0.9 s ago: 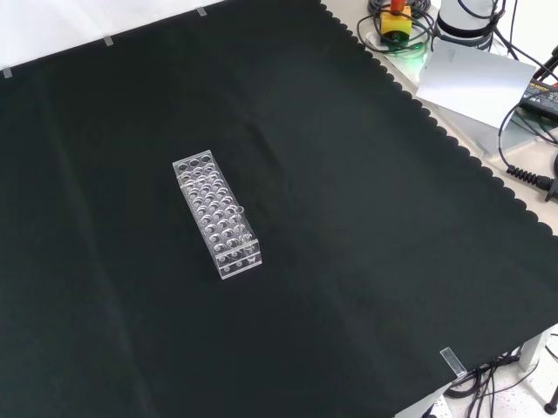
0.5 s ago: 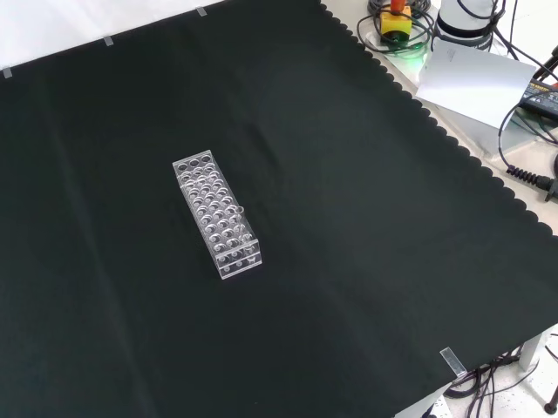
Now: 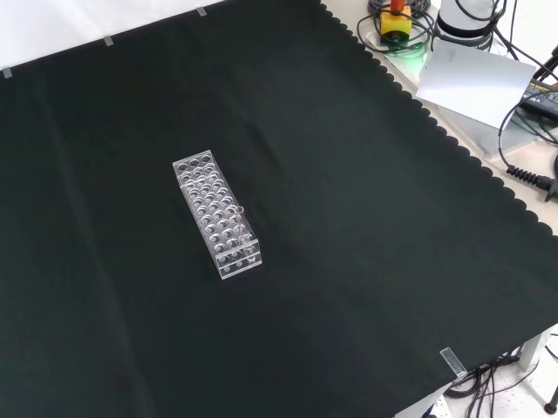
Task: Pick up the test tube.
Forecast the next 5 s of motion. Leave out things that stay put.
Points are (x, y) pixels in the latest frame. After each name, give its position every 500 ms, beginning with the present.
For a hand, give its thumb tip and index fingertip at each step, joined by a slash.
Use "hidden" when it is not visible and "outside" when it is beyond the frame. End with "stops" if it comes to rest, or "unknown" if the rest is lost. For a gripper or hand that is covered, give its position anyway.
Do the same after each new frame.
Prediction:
five-fingered robot hand: outside outside (271, 21)/(203, 16) (251, 63)/(186, 66) (253, 107)/(190, 118) (266, 145)/(208, 161) (266, 180)/(215, 197) (262, 198)/(216, 213) (256, 204)/(213, 218) (250, 211)/(211, 222) (256, 215)/(216, 226)

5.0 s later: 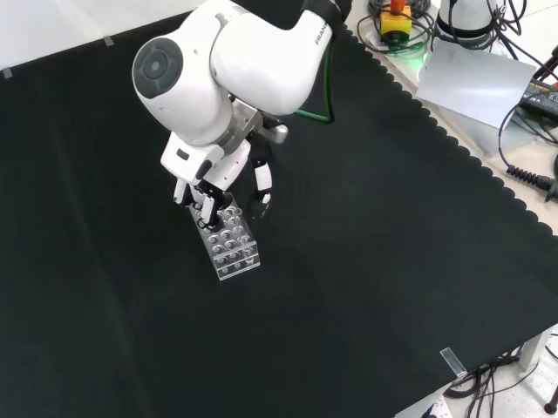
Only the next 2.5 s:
clear glass test tube: (243, 236) (243, 236) (243, 236) (245, 237) (236, 226) (224, 205)
five-fingered robot hand: (256, 215)/(216, 226) (259, 217)/(225, 226) (259, 222)/(228, 232) (256, 224)/(235, 230) (246, 213)/(225, 216) (235, 190)/(214, 191)

